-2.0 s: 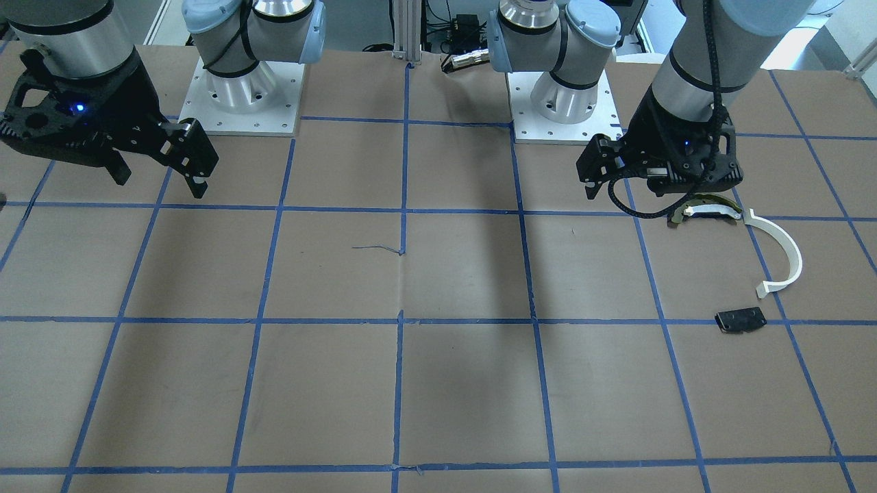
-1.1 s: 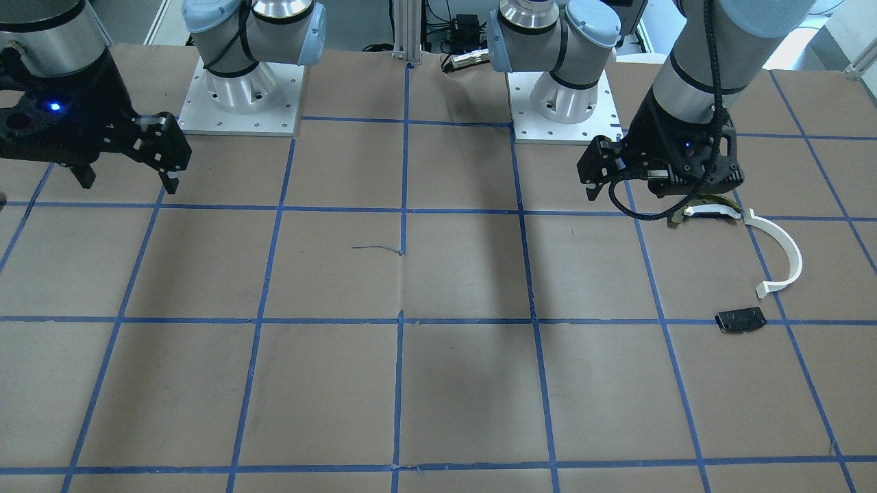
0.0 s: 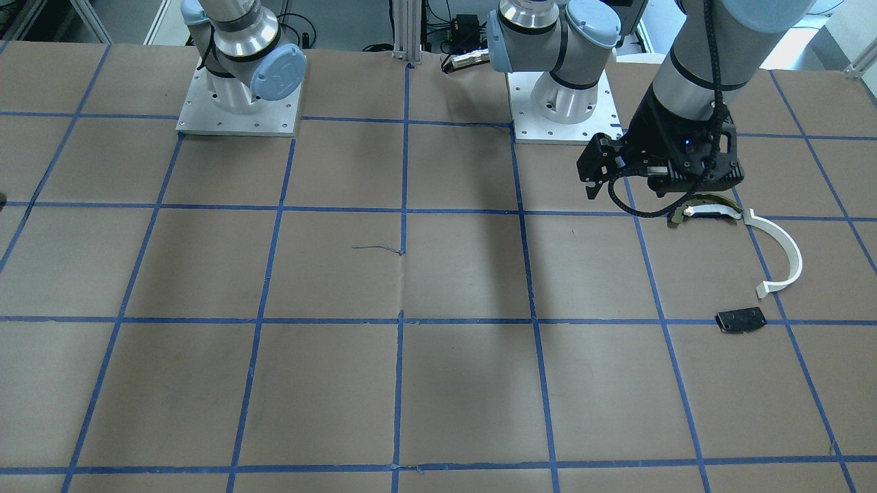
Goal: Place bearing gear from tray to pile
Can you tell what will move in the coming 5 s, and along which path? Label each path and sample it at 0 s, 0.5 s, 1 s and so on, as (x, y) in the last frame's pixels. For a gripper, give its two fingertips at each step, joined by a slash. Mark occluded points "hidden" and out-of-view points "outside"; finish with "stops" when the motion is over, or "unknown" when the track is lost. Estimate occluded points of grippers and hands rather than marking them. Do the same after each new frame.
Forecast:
robot's right gripper: outside outside outside outside outside outside outside outside outside (136, 277)/(119, 290) (273, 276)/(256, 285)

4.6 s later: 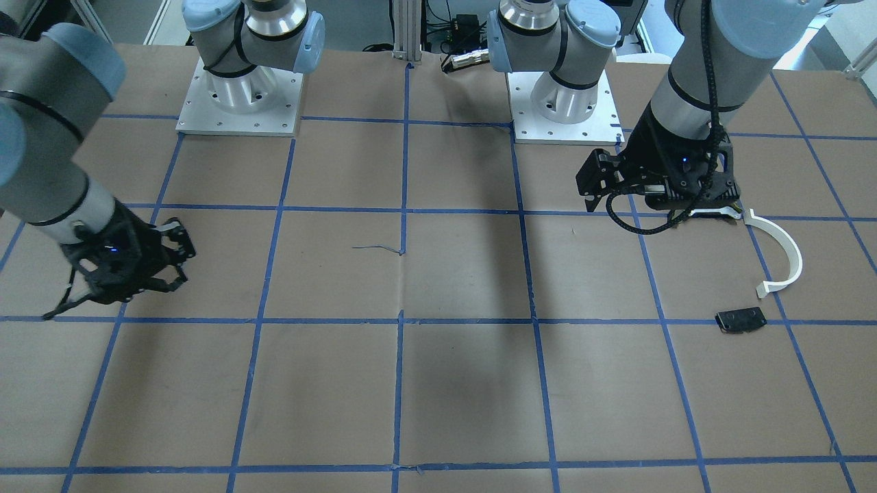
robot's left gripper: (652, 206)/(590, 207) (655, 206)/(593, 208) (656, 209)/(595, 211) (652, 217)/(592, 219) (599, 250)/(543, 248) (502, 296)/(449, 290) (439, 312)/(389, 304) (428, 321)/(380, 313) (425, 323)/(384, 316) (420, 324)/(389, 319) (411, 325)/(398, 322)
robot's right gripper: (181, 278)/(165, 289) (300, 280)/(284, 289) (385, 296)/(370, 301) (402, 305)/(379, 311) (314, 293)/(257, 311) (116, 269)/(47, 280) outside outside outside outside outside

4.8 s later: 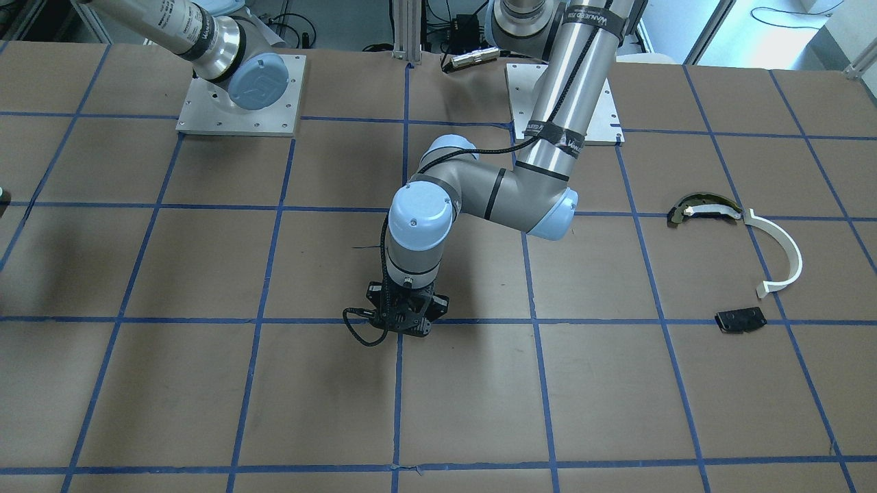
small black bearing gear: hidden hidden hidden hidden hidden (292, 241) (307, 251) (364, 287) (422, 324) (433, 331) hidden
robot's left gripper: (412, 324)/(396, 321) (433, 335)/(419, 332) (551, 346)/(537, 344) (664, 316)/(651, 315) (742, 273)/(729, 272) (762, 255)/(750, 253) (724, 262)/(714, 261) (725, 267)/(713, 266) (752, 280)/(714, 275) (696, 299)/(647, 290) (586, 311)/(535, 298)
robot's right gripper: outside outside outside outside (59, 186)/(38, 182) (254, 228)/(235, 226) (407, 279)/(392, 280) (435, 293)/(418, 295) (413, 284)/(354, 289) (286, 230)/(215, 226) (247, 202)/(177, 198)

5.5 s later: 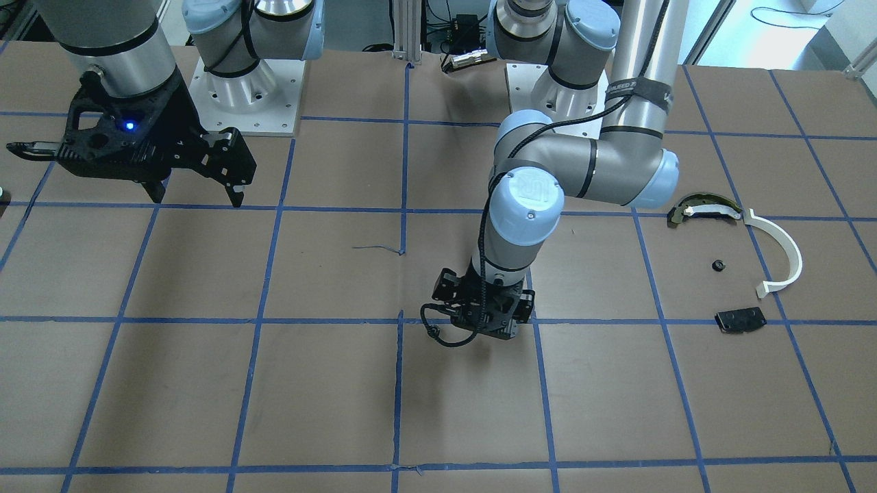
robot's left gripper: (503, 323)/(453, 310) (468, 334)/(421, 320) (464, 340)/(418, 326) (455, 341)/(426, 332) (447, 341)/(434, 337) (502, 342)/(489, 340) (624, 321)/(611, 320) (693, 292)/(680, 291) (733, 275)/(720, 274) (723, 273)/(712, 271) (710, 272)/(699, 270)

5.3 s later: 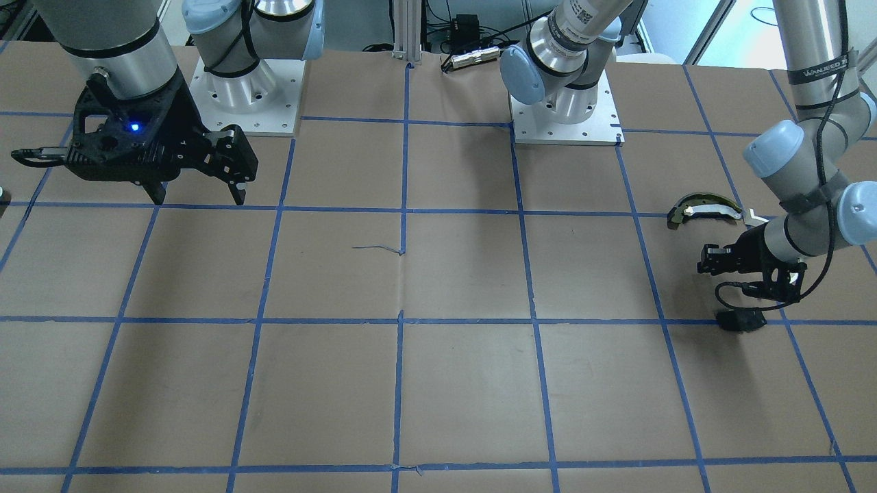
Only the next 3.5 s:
robot's left gripper: (709, 271)/(698, 269) (711, 271)/(700, 269) (715, 271)/(696, 268) (744, 267)/(701, 261) (729, 274)/(675, 266) (670, 221)/(606, 215) (631, 190)/(567, 185) (633, 178)/(571, 174)

